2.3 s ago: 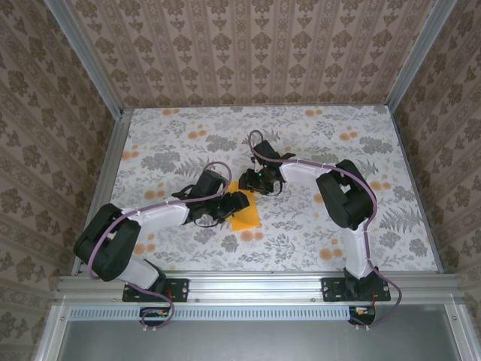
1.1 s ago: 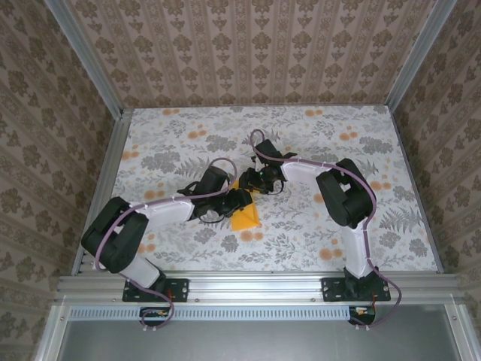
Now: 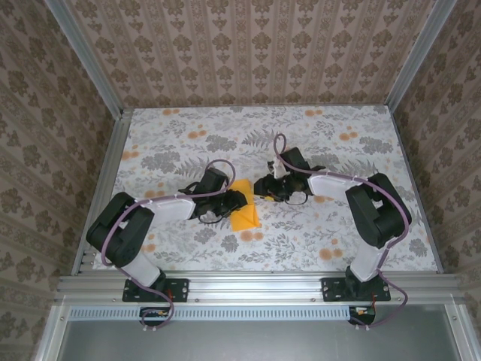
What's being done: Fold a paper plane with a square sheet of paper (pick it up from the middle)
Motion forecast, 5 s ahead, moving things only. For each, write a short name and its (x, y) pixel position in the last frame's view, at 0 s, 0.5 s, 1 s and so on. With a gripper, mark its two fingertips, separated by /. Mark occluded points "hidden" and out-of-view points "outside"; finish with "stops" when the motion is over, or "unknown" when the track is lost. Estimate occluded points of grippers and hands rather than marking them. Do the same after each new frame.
robot's left gripper: (239, 208)/(245, 203) (239, 208)/(245, 204) (239, 208)/(245, 204) (235, 210)/(244, 204) (234, 219)/(240, 215) (233, 225)/(239, 221) (229, 225)/(235, 221) stops
robot's right gripper: (253, 193)/(260, 196) (253, 205)/(259, 207) (250, 207)/(254, 209) (251, 208)/(251, 208) (247, 210)/(248, 210) (248, 208)/(248, 208) (247, 206)/(248, 206) (248, 206)/(249, 206) (250, 205)/(250, 205) stops

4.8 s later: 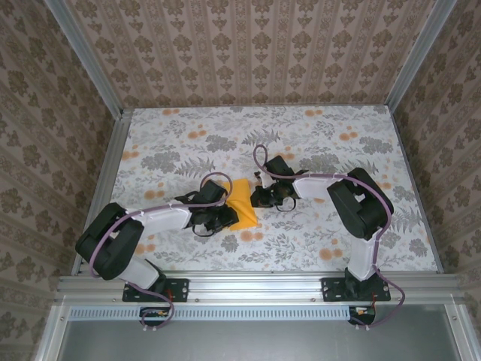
robot's left gripper: (229, 224)/(235, 221) (229, 221)/(237, 218) (237, 203)/(242, 201) (239, 206)/(244, 203) (239, 207)/(244, 204) (238, 207)/(243, 205) (237, 209)/(242, 206) (237, 210)/(243, 207) (237, 209)/(244, 206) (238, 208)/(245, 204) (241, 203)/(248, 199)

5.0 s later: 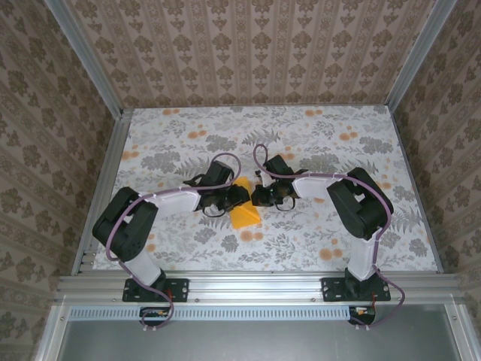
robot's right gripper: (253, 203)/(254, 203) (253, 203)/(254, 203) (253, 202)/(256, 202) (258, 203)/(262, 204) (253, 216)/(255, 216) (256, 218)/(258, 218) (257, 219)/(260, 219) (259, 222)/(262, 221) (258, 218)/(261, 218) (252, 218)/(255, 218) (256, 219)/(258, 219)

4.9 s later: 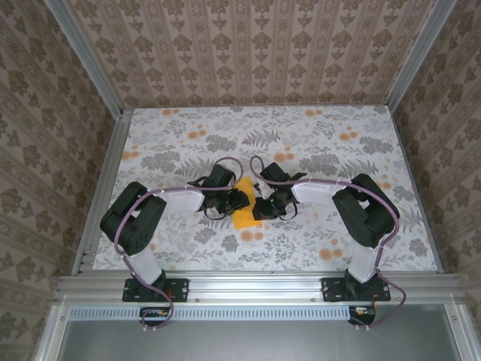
robot's left gripper: (241, 207)/(246, 204) (243, 204)/(248, 201) (248, 212)/(252, 210) (246, 211)/(249, 208) (240, 207)/(244, 205) (232, 203)/(235, 200) (234, 203)/(238, 201) (239, 206)/(242, 205) stops
robot's right gripper: (255, 219)/(257, 219) (257, 220)/(259, 220) (257, 219)/(259, 219) (258, 220)/(259, 220) (258, 220)/(259, 220) (258, 220)/(259, 220) (258, 220)/(259, 220) (258, 220)/(259, 220) (256, 216)/(256, 216) (244, 209)/(245, 209) (245, 212)/(246, 212)

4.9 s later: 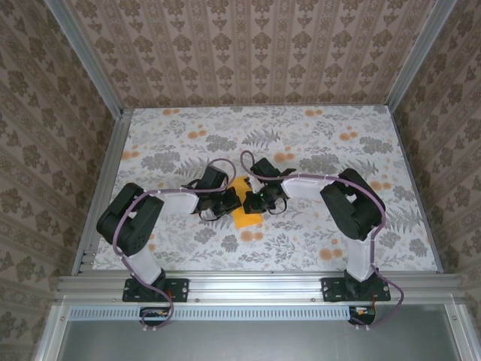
robot's right gripper: (245, 212)/(246, 212) (245, 212)/(245, 212) (251, 214)/(252, 214) (262, 218)/(263, 218) (263, 217)/(264, 217) (256, 218)/(258, 218) (262, 218)/(263, 218) (255, 212)/(257, 212) stops

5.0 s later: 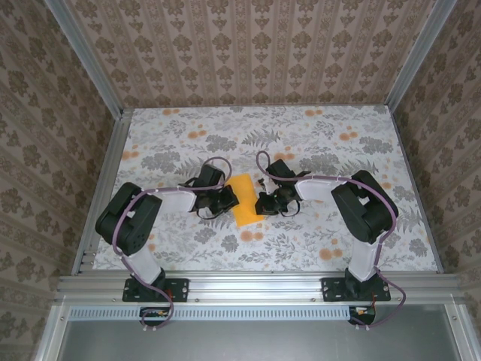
orange folded paper sheet: (244, 199) (244, 199) (244, 199) (243, 199) (243, 199) (240, 196) (239, 194) (239, 193) (231, 176) (221, 171) (218, 178)
robot's left gripper: (236, 204)/(236, 204) (226, 201)/(227, 201) (217, 201)/(226, 195) (223, 208)/(234, 200) (225, 208)/(235, 200) (229, 206)/(239, 197) (234, 196)/(240, 190) (236, 191)/(237, 190) (232, 181)/(232, 181) (213, 173)/(214, 173) (230, 183)/(231, 184)
robot's right gripper: (257, 214)/(258, 214) (257, 214)/(258, 214) (253, 205)/(260, 205) (250, 202)/(260, 201) (252, 202)/(255, 202) (250, 193)/(251, 193) (246, 188)/(247, 189) (248, 187)/(250, 189) (264, 175)/(277, 181) (279, 173)/(299, 177) (292, 172)/(313, 178)

